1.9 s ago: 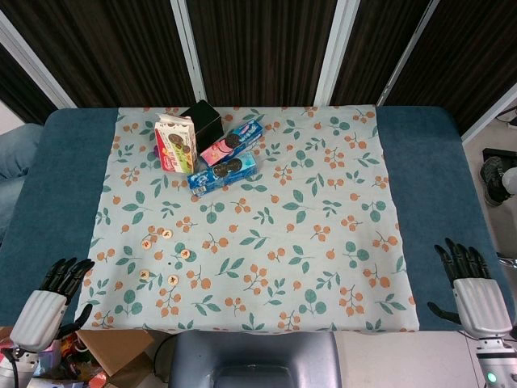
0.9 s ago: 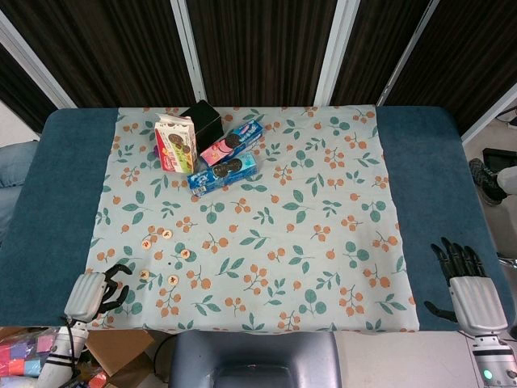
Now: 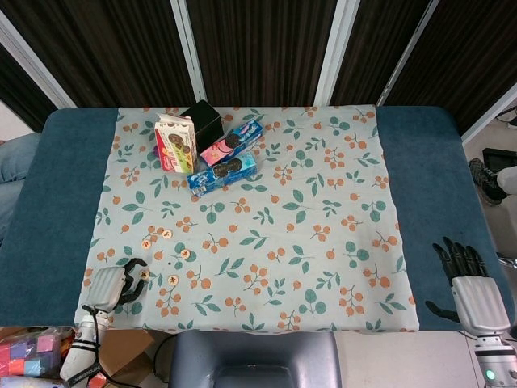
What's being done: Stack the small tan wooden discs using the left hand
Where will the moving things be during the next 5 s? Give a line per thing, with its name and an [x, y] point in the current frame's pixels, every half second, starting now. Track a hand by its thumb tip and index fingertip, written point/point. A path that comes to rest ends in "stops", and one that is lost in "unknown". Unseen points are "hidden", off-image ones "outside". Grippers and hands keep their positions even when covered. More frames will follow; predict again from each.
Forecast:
small tan wooden disc: [145, 275] [145, 275] [145, 276] [143, 258] [147, 241] [149, 242] [148, 243] [146, 243] [145, 243] [145, 243] hidden
left robot hand: [142, 281]/[146, 265] [144, 281]/[148, 268] [145, 282]/[149, 272] [144, 264]/[146, 252] [148, 247]/[150, 235] [149, 248]/[151, 236] [149, 249]/[150, 238] [147, 250]/[148, 238] [146, 250]/[147, 238] [146, 250]/[149, 235] [164, 256]/[168, 237]

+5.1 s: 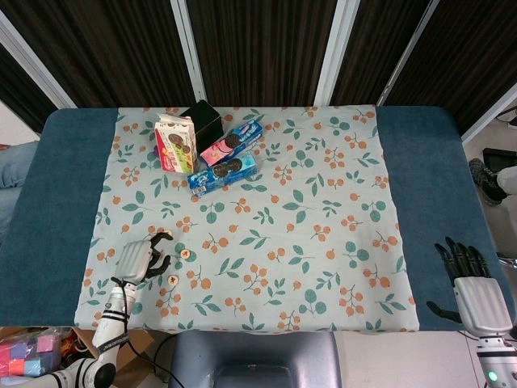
small tan wooden disc: [185, 254] [185, 254] [185, 254] [185, 255] [187, 256] [189, 258] [179, 248] [152, 242] [145, 241] stops
left robot hand: [168, 257]/[172, 238] [179, 260]/[183, 245] [181, 261]/[185, 248] [183, 262]/[187, 250] [185, 262]/[188, 251] [187, 264]/[191, 252] [176, 255]/[179, 243] [150, 249]/[152, 237] [144, 248]/[145, 236] stops

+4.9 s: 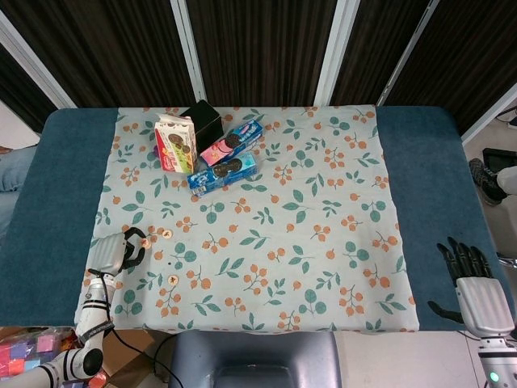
small tan wooden disc: [167, 234] [167, 234] [167, 234] [167, 234] [167, 234] [167, 234] [167, 234] [167, 235] [165, 231] [153, 234] [143, 239]
left robot hand: [143, 249]/[145, 237] [142, 249]/[144, 237] [144, 248]/[147, 233] [158, 244]/[160, 228] [164, 239]/[166, 223] [167, 240]/[168, 225] [168, 240]/[169, 227] [168, 241]/[169, 229] [167, 237]/[168, 226] [156, 240]/[157, 228] [145, 246]/[146, 234]

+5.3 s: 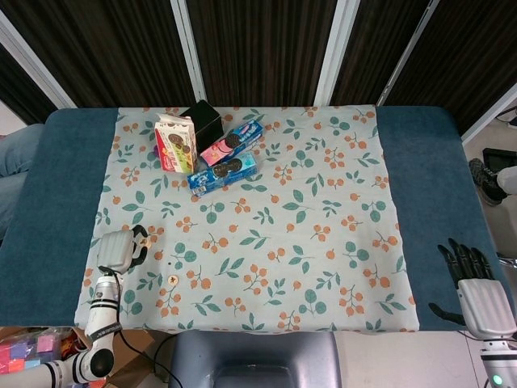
small tan wooden disc: [173, 280] [173, 280] [173, 280] [173, 280] [173, 280] [173, 280] [173, 281] [173, 281] [167, 269] [150, 245] [142, 237]
left robot hand: [145, 247]/[146, 236] [143, 247]/[145, 235] [143, 247]/[145, 234] [147, 249]/[150, 233] [160, 277]/[166, 257] [168, 289]/[174, 270] [170, 290]/[175, 274] [170, 289]/[174, 276] [165, 275]/[168, 263] [149, 252]/[150, 240] [141, 244]/[142, 232]

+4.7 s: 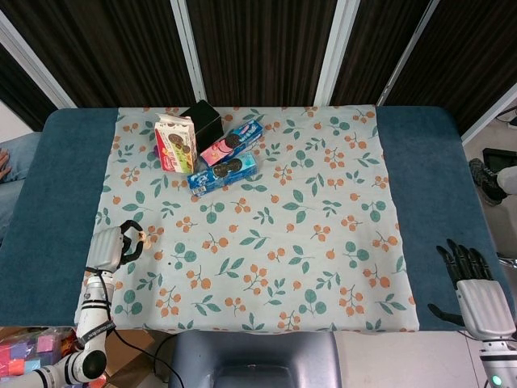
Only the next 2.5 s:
left robot hand: [141, 242]/[141, 230] [141, 246]/[142, 234] [140, 247]/[141, 234] [139, 247]/[141, 232] [123, 265]/[124, 234] [101, 299]/[103, 256]

